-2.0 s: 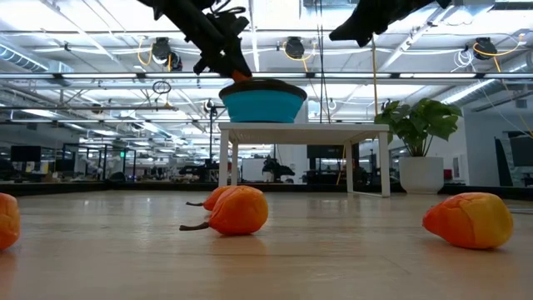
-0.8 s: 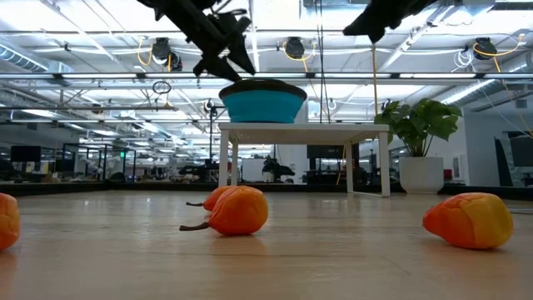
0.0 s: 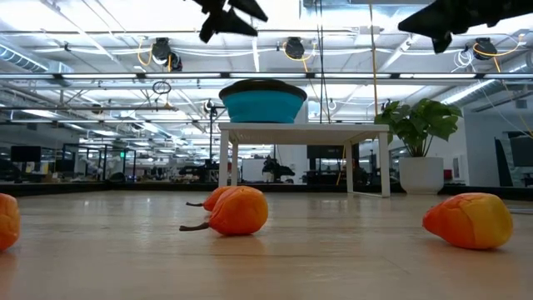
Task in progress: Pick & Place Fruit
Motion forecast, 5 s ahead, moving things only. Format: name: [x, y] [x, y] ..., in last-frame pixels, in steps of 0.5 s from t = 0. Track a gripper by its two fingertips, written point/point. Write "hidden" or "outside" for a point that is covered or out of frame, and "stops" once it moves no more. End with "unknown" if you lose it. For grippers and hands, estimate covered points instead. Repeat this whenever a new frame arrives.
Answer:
orange toy pear: [222, 201] [222, 201] [222, 201] [222, 201] [222, 201] [222, 201] [222, 201] [222, 200] [247, 131] [273, 51] hidden
robot's left gripper: [259, 35]/[267, 22] outside [239, 12]/outside [227, 109]/[229, 101] [227, 156]/[234, 152] [228, 187]/[235, 187] [220, 212]/[227, 217] [225, 209]/[229, 212] [241, 164]/[246, 162] outside outside
robot's right gripper: [396, 29]/[396, 29] [409, 49]/[409, 49] [408, 58]/[408, 58] [404, 66]/[404, 66] stops

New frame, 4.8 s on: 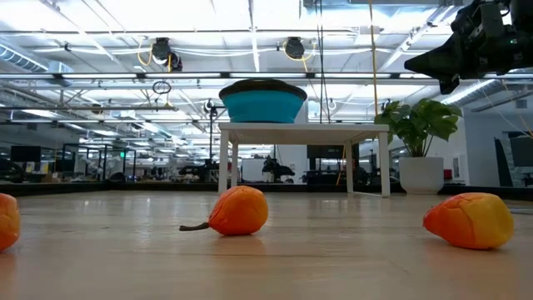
orange toy pear: hidden hidden hidden [287, 4] [269, 35] [249, 70] hidden hidden hidden hidden hidden
robot's left gripper: outside outside outside outside [277, 40]/[282, 32] [252, 73]/[258, 70] [244, 82]/[249, 79] [243, 92]/[249, 89] [243, 95]/[249, 92] [247, 97]/[253, 94] [248, 100]/[254, 96]

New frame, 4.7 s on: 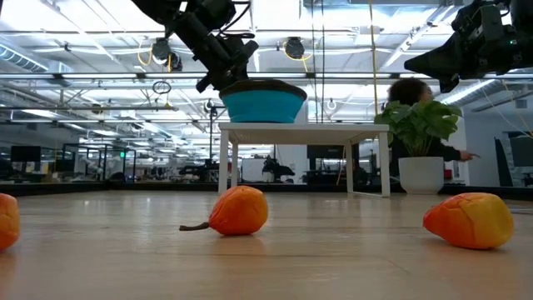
robot's left gripper: [249, 99]/[254, 96] [247, 101]/[256, 96] [239, 71]/[251, 62] [231, 32]/[237, 12] [200, 1]/outside outside [83, 11]/outside outside/[30, 46] outside/[22, 138] outside/[39, 133] outside

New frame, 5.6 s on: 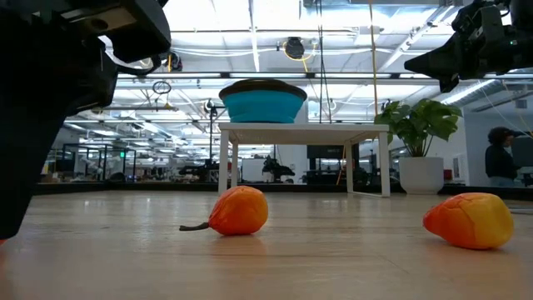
orange toy pear: [2, 220] [2, 218] [86, 119] hidden hidden hidden hidden hidden hidden hidden [258, 53]
robot's left gripper: outside outside [88, 156]/[113, 143] outside outside outside outside outside outside outside [259, 58]/[263, 54]

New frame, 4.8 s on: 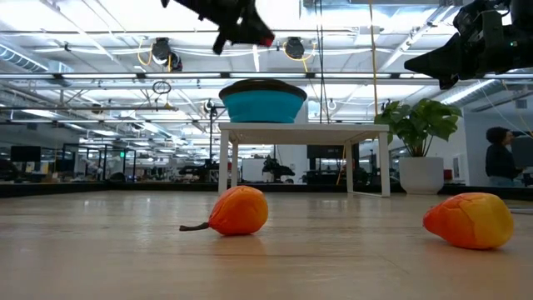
orange toy pear: [266, 39] [247, 73] hidden hidden hidden hidden hidden hidden hidden hidden hidden
robot's left gripper: [272, 39]/[276, 34] [249, 72]/[254, 70] [247, 86]/[251, 84] [245, 90]/[249, 88] [246, 91]/[252, 87] [244, 73]/[255, 63] [263, 23]/[270, 4] outside outside [295, 6]/outside [241, 132]/[262, 110]

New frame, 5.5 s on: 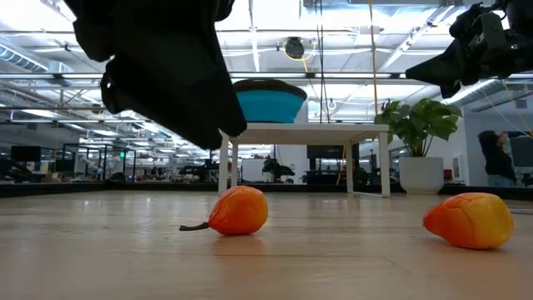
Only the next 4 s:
orange toy pear: [238, 212] [236, 209] [235, 207] [234, 207] [233, 195] [256, 108] [292, 8] hidden hidden
robot's left gripper: [223, 151]/[240, 135] [213, 222]/[231, 220] [236, 216]/[255, 216] [237, 232]/[255, 234] [242, 232]/[253, 233] [270, 136]/[281, 128] outside outside outside
robot's right gripper: [406, 76]/[406, 76] [406, 75]/[406, 75] [406, 75]/[406, 75] [406, 75]/[406, 75] [406, 75]/[406, 75] [411, 67]/[411, 67] [460, 17]/[460, 17] outside outside

